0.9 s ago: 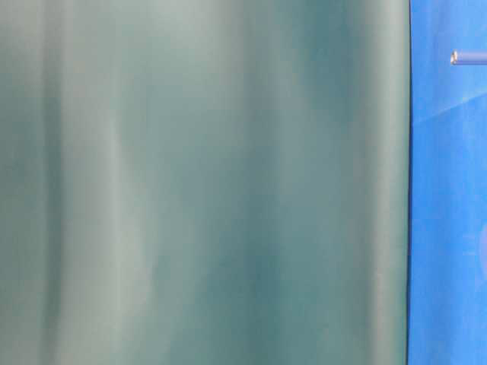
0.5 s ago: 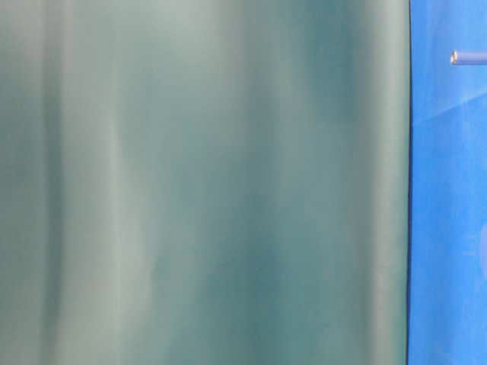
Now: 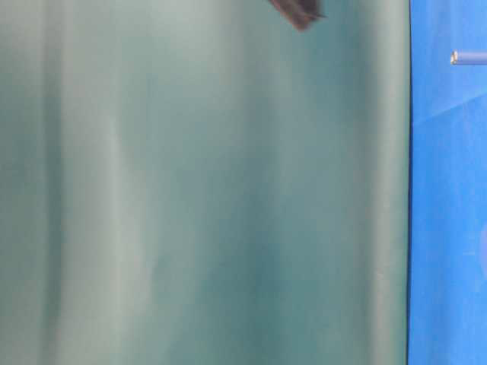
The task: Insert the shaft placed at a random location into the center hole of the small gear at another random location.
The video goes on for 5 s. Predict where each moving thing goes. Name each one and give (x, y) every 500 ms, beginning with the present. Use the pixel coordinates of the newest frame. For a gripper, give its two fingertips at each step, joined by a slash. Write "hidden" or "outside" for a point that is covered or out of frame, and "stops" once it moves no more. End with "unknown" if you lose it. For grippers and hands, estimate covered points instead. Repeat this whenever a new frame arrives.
light blue shaft: (477, 58) (477, 58) (477, 58) (477, 58) (458, 59) (408, 63) (397, 120) (394, 196) (401, 261) (444, 262) (432, 261)
black robot gripper: (304, 28)/(320, 17) (437, 56)/(410, 55) (455, 65)/(437, 65) (464, 70)/(454, 71) (440, 72)/(434, 73) (385, 75)/(380, 76) (372, 133)/(368, 132) (369, 211)/(366, 209) (377, 277)/(373, 274) (420, 282)/(416, 279) (407, 279)/(403, 275)

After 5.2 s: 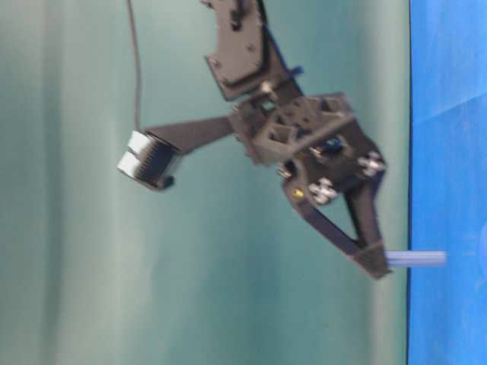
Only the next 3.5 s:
light blue shaft: (409, 259) (453, 259) (429, 263) (427, 261) (456, 257) (473, 255) hidden hidden
black robot gripper: (383, 275)/(379, 271) (427, 277)/(422, 273) (403, 282)/(399, 278) (401, 280)/(397, 276) (432, 278)/(428, 275) (456, 278)/(452, 274) (470, 279)/(468, 275) (485, 280)/(484, 276)

